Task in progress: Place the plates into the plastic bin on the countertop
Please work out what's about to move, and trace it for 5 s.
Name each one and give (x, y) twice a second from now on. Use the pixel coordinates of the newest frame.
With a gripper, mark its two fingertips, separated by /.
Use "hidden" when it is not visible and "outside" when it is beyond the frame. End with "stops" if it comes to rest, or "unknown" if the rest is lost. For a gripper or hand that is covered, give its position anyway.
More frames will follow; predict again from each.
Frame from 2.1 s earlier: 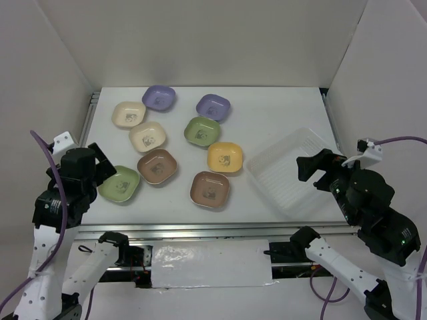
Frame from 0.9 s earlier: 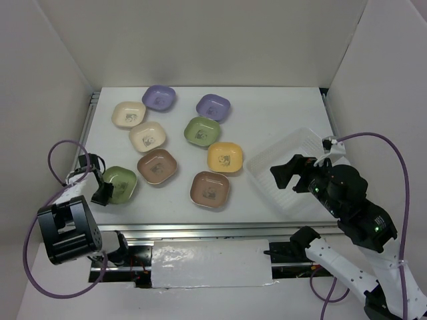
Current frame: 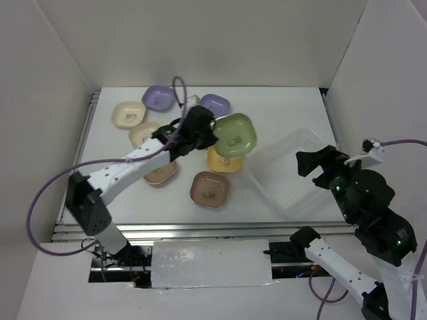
green square plate: (234, 135) (289, 156) (290, 167) (290, 167) (290, 167) (290, 167) (290, 167) (290, 167) (290, 167) hidden hidden
brown square plate: (157, 167) (157, 167) (157, 167) (157, 167) (157, 167) (157, 166) (196, 151) (249, 145) (288, 160) (290, 165) (290, 165)
robot's left gripper: (214, 137)/(214, 137) (272, 154)/(272, 154) (264, 159)/(286, 156) (143, 157)/(160, 140) (124, 193)/(139, 176) (140, 181)/(146, 174) (146, 164)/(146, 164) (256, 144)/(256, 144) (262, 157)/(280, 157) (221, 139)/(246, 132) (103, 174)/(120, 154)
robot's right gripper: (298, 150)/(321, 159) (321, 156)/(342, 169) (318, 160)/(340, 173) (243, 164)/(266, 164) (195, 193)/(218, 187) (189, 191)/(212, 184) (197, 185)/(221, 181) (289, 162)/(305, 176) (303, 162)/(320, 177) (257, 168)/(281, 173) (181, 187)/(203, 184)

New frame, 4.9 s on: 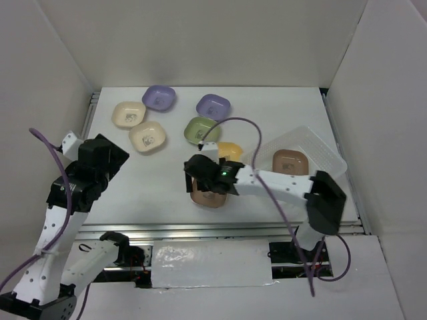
brown square plate: (210, 189) (210, 189) (219, 168) (260, 142) (290, 160) (290, 165) stops
yellow square plate: (225, 157) (225, 157) (227, 155) (226, 155) (225, 155) (220, 160) (219, 159) (219, 162) (221, 149) (262, 148) (290, 155)
robot's left gripper: (105, 171)/(123, 150) (104, 179)/(123, 161) (103, 176)/(121, 159) (187, 148)/(209, 145) (208, 162)/(229, 162) (202, 162)/(223, 161) (194, 154)/(216, 153) (199, 165)/(201, 165) (200, 159)/(200, 159) (242, 159)/(242, 159) (273, 163)/(273, 163)
robot's right gripper: (191, 183)/(214, 181) (186, 192)/(193, 192) (174, 196)/(174, 196) (262, 149)/(262, 149) (281, 156)/(281, 156) (268, 158)/(292, 159) (264, 158)/(289, 159) (265, 155)/(290, 157) (275, 144)/(301, 150) (310, 138)/(334, 153) (315, 141)/(339, 156)

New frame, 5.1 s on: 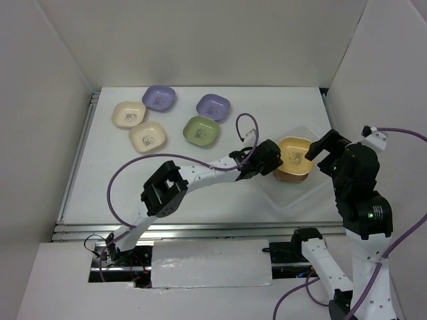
yellow square plate: (294, 156) (290, 165) (290, 165) (290, 165) (290, 165) (290, 165) (290, 165) hidden hidden hidden hidden
green square plate: (202, 131) (202, 131) (202, 131) (202, 131) (199, 136) (241, 134) (292, 159) (292, 165) stops
cream square plate: (129, 115) (129, 115) (129, 115) (129, 115) (129, 115) (129, 115) (129, 115) (129, 115) (129, 115) (127, 113) (122, 107)
robot's left gripper: (272, 166)/(281, 160) (242, 138)/(263, 124) (172, 131)/(188, 116) (178, 142)/(191, 131) (183, 144)/(183, 144) (242, 114)/(242, 114) (276, 147)/(276, 147) (265, 135)/(286, 139) (111, 127)/(124, 107) (123, 148)/(135, 132) (143, 146)/(143, 146)
robot's right gripper: (313, 142)/(338, 157) (306, 144)/(330, 156) (287, 146)/(310, 154) (283, 146)/(306, 154) (284, 146)/(307, 153) (297, 143)/(321, 152) (329, 148)/(352, 160) (318, 152)/(342, 163) (287, 153)/(308, 161) (281, 151)/(301, 156) (281, 152)/(301, 157)

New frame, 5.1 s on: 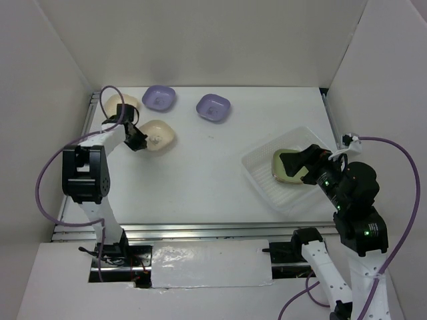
cream square plate: (156, 135) (258, 136) (295, 162) (292, 165) stops
cream square plate: (121, 107) (119, 105) (119, 105) (119, 105) (119, 105) (119, 105) (120, 108) (131, 114) (233, 137) (282, 157) (292, 161)
robot's left gripper: (146, 146)/(146, 146) (248, 136)/(248, 136) (272, 161)/(275, 161) (246, 150)/(270, 148) (111, 123)/(120, 103) (113, 124)/(120, 106) (116, 127)/(122, 114) (114, 131)/(114, 131) (212, 125)/(212, 125) (264, 163)/(264, 163) (266, 166)/(282, 158)
robot's right gripper: (282, 151)/(302, 157) (299, 142)/(321, 151) (323, 146)/(346, 158) (313, 147)/(336, 157) (278, 152)/(298, 153) (275, 153)/(296, 153) (277, 156)/(297, 155) (276, 157)/(297, 155) (301, 149)/(323, 153) (324, 149)/(347, 158) (326, 153)/(350, 161)

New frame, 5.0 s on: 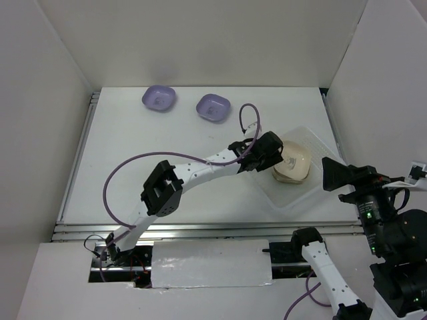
purple square plate: (213, 107) (213, 107) (213, 107) (213, 108) (213, 110) (287, 121) (286, 153) (289, 156) (292, 163) stops
robot's left gripper: (267, 164)/(281, 158) (237, 149)/(260, 139) (180, 126)/(193, 110) (195, 119)/(202, 106) (200, 120)/(200, 120) (268, 110)/(268, 110) (264, 145)/(264, 145) (264, 140)/(281, 142) (173, 106)/(190, 91) (144, 125)/(152, 108) (147, 109)/(153, 94)
robot's right gripper: (326, 153)/(350, 161) (312, 151)/(336, 158) (284, 149)/(306, 154) (280, 152)/(303, 154) (284, 154)/(307, 154) (307, 159)/(331, 157) (322, 176)/(345, 169) (319, 176)/(342, 170) (295, 165)/(317, 162) (272, 159)/(291, 156) (263, 159)/(281, 157)

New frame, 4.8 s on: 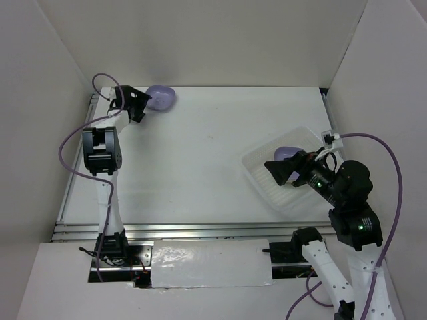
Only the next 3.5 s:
purple square plate: (159, 98) (163, 96) (243, 124) (277, 155) (291, 149) (293, 163) stops
robot's left gripper: (144, 114)/(151, 98) (154, 107)/(154, 107) (218, 113)/(218, 113) (261, 144)/(261, 144) (272, 140)/(275, 140) (261, 143)/(284, 147) (109, 144)/(135, 131) (61, 193)/(85, 175)
robot's right gripper: (266, 159)/(284, 157) (263, 159)/(280, 156) (281, 149)/(300, 151) (325, 163)/(344, 169) (322, 166)/(342, 172) (325, 169)/(348, 173) (330, 174)/(358, 177) (335, 212)/(360, 209)

